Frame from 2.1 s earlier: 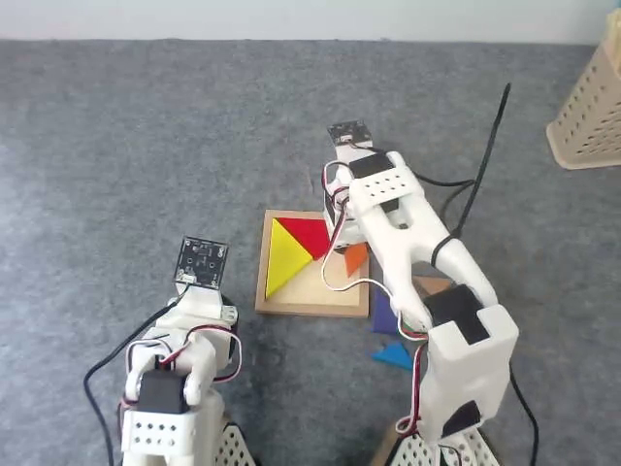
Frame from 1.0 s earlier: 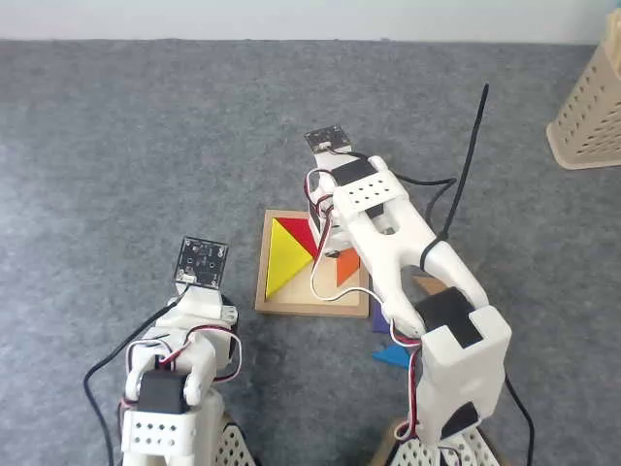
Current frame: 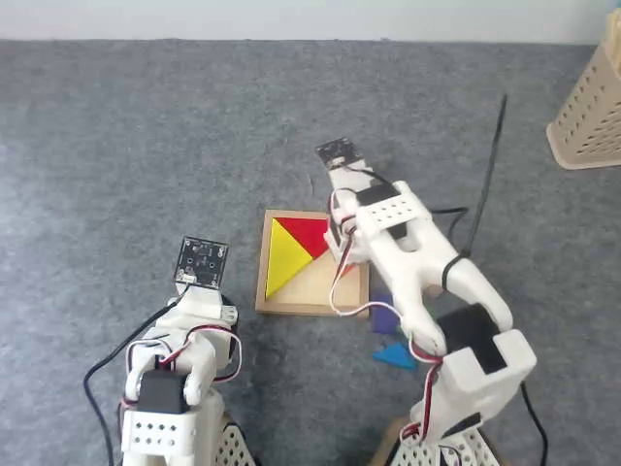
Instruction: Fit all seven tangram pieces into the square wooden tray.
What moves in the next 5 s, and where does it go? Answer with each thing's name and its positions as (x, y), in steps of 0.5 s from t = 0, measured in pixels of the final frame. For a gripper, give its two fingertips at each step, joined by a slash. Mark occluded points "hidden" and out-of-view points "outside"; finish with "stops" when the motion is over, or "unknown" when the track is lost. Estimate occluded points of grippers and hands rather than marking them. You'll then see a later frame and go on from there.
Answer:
small brown triangle piece: (432, 285) hidden hidden hidden hidden hidden hidden hidden hidden hidden (330, 272)
right gripper: (350, 260)/(364, 253) (382, 251)/(395, 244) (410, 282)/(422, 265) (426, 301)/(438, 278) (425, 303)/(437, 281) (423, 302)/(434, 282) (417, 300)/(431, 282) (412, 297)/(427, 282) (410, 295)/(427, 281) (405, 277)/(424, 265) (349, 270)/(368, 259)

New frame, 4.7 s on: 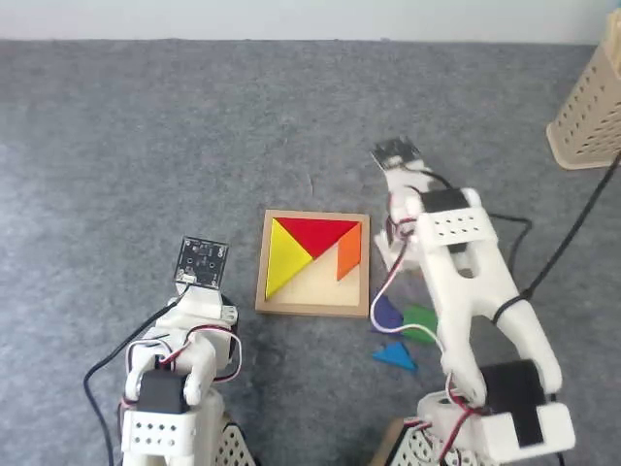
small brown triangle piece: hidden (330, 272) (329, 267) (330, 270) (331, 268) (330, 266) (330, 261) stops
right gripper: (401, 265)/(420, 255) (314, 274)/(333, 262) (314, 267)/(336, 260) (313, 267)/(338, 260) (328, 258)/(348, 250) (327, 272)/(343, 263) (334, 261)/(349, 253) (371, 289)/(386, 279) (408, 317)/(423, 304) (406, 318)/(424, 309) (409, 313)/(428, 305)

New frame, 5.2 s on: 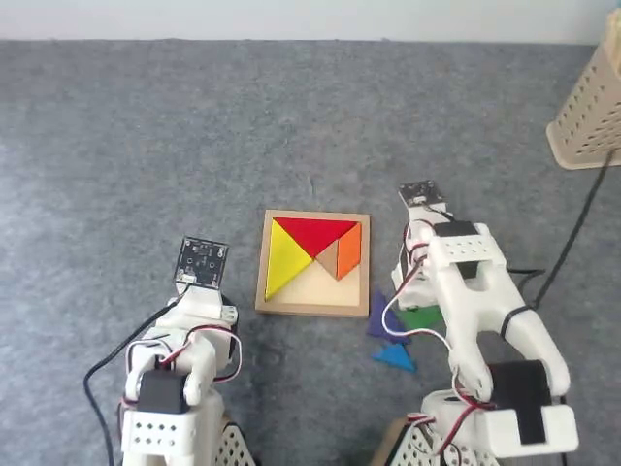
green square piece: (422, 313) (422, 314) (423, 313) (427, 313) (430, 312) hidden (424, 314) hidden hidden (315, 284) (315, 283)
right gripper: (412, 307)/(433, 298) (401, 298)/(422, 287) (403, 317)/(426, 299) (408, 317)/(434, 298) (414, 321)/(440, 299) (415, 329)/(437, 301) (412, 325)/(438, 300) (365, 278)/(390, 253) (337, 286)/(362, 262) (308, 294)/(334, 270) (307, 288)/(333, 264)

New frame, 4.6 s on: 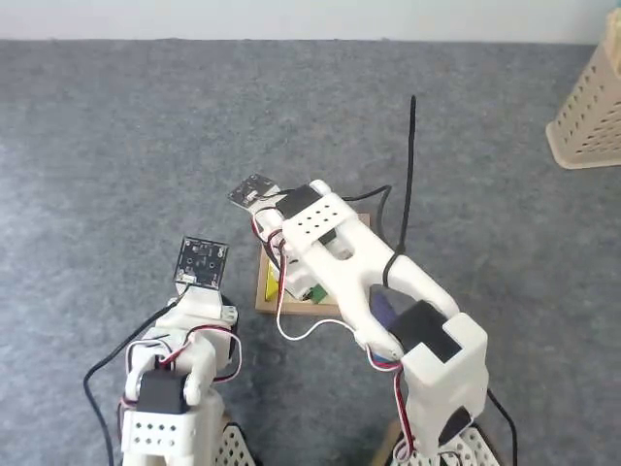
purple triangle piece: (384, 321) (384, 321) (384, 321) (384, 321) (384, 321) hidden hidden (431, 276) stops
right gripper: (303, 296)/(328, 272) (308, 286)/(334, 263) (313, 277)/(339, 253) (376, 277)/(401, 255) (382, 318)/(406, 297) (375, 332)/(399, 312) (409, 309)/(433, 293) (425, 297)/(448, 278) (425, 290)/(450, 273) (423, 284)/(449, 269) (421, 278)/(448, 266)

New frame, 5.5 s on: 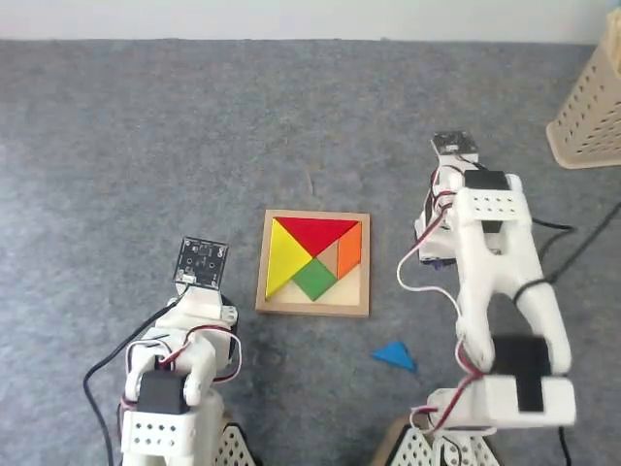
purple triangle piece: (439, 252) (410, 240) (410, 240) (410, 240) (413, 243) (421, 268) hidden (398, 256) (369, 262) (428, 246) hidden
right gripper: (430, 261)/(455, 251) (431, 270)/(456, 256) (404, 247)/(428, 227) (406, 252)/(425, 227) (407, 253)/(426, 230) (411, 277)/(430, 255) (415, 275)/(435, 257) (386, 257)/(410, 249) (355, 267)/(378, 255) (417, 248)/(442, 248) (436, 245)/(463, 246)

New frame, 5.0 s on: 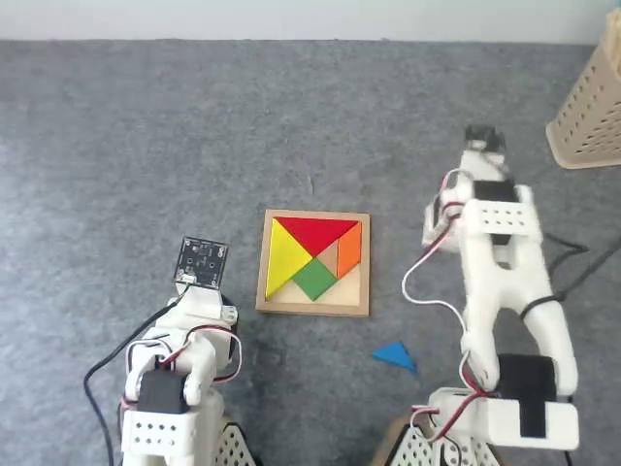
purple triangle piece: hidden (440, 234) (439, 237) (437, 248) (437, 248) (433, 262) (429, 298) (426, 306) hidden hidden hidden
right gripper: (436, 245)/(463, 246) (443, 215)/(468, 215) (455, 237)/(475, 232) (454, 262)/(473, 257) (449, 246)/(468, 242) (444, 254)/(463, 249) (447, 288)/(465, 283) (425, 312)/(445, 295) (421, 315)/(439, 294) (422, 313)/(439, 292) (424, 311)/(439, 289)

